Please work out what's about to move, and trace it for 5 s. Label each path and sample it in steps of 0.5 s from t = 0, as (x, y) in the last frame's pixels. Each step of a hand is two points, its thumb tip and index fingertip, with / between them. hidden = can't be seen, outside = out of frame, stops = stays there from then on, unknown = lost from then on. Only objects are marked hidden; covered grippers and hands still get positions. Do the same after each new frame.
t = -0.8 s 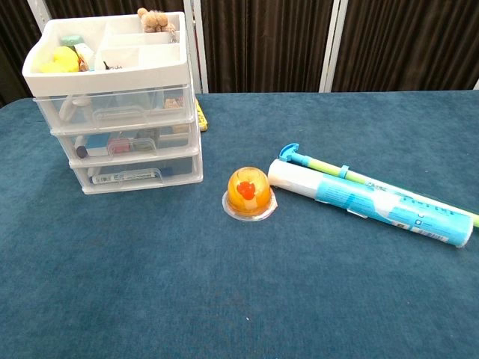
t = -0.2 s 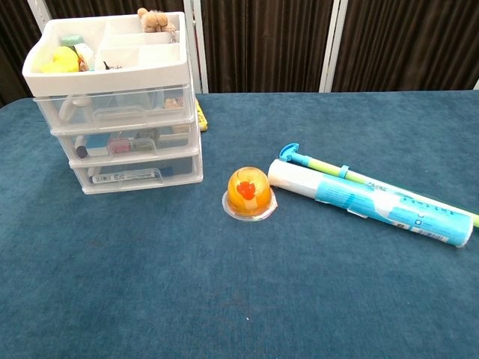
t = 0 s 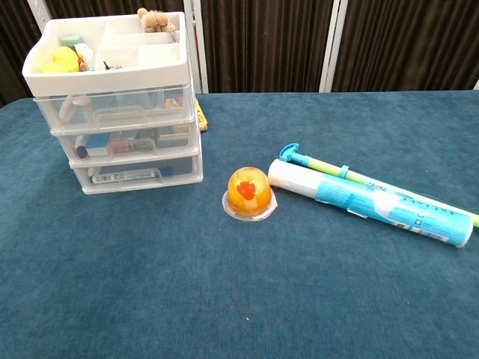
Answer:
clear plastic drawer: (137, 170) (137, 170) (137, 170) (137, 170) (137, 170) (137, 170) (137, 170) (137, 174) (137, 182) (136, 186) (136, 186)
white marker with blue cap: (132, 176) (132, 176) (132, 176) (132, 176) (132, 176) (132, 176) (132, 176) (132, 181) (132, 191) (131, 195) (131, 195)
left robot hand: outside outside (58, 216)/(80, 185) (104, 205)/(115, 179) (129, 201)/(133, 178) (143, 199)/(143, 179) (152, 198)/(151, 180) (160, 203)/(162, 187) (149, 217)/(160, 204) (123, 212)/(147, 191) (101, 176)/(120, 170)

